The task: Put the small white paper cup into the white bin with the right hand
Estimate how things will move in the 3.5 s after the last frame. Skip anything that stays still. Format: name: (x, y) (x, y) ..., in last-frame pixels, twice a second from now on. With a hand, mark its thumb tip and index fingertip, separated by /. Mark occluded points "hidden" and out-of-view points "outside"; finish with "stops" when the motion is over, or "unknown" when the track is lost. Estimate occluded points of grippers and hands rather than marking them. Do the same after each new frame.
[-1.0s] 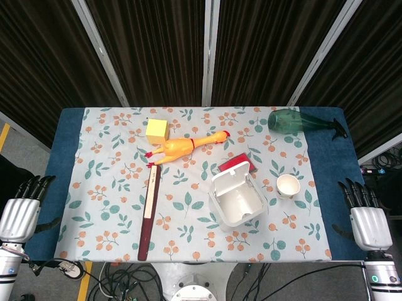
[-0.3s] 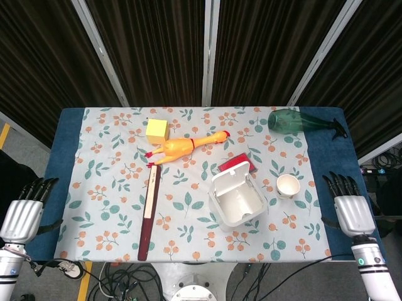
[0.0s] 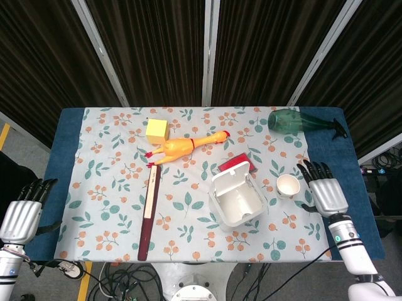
small white paper cup: (288, 187) (288, 187) (288, 187) (288, 189) (299, 178) (260, 194) (242, 199) (234, 202)
right robot hand: (301, 205)/(297, 164) (285, 203)/(277, 166) (285, 200)/(277, 168) (288, 195)/(283, 176) (298, 187)/(293, 167) (263, 204)/(253, 184) (263, 207)/(250, 170) (279, 204)/(270, 160)

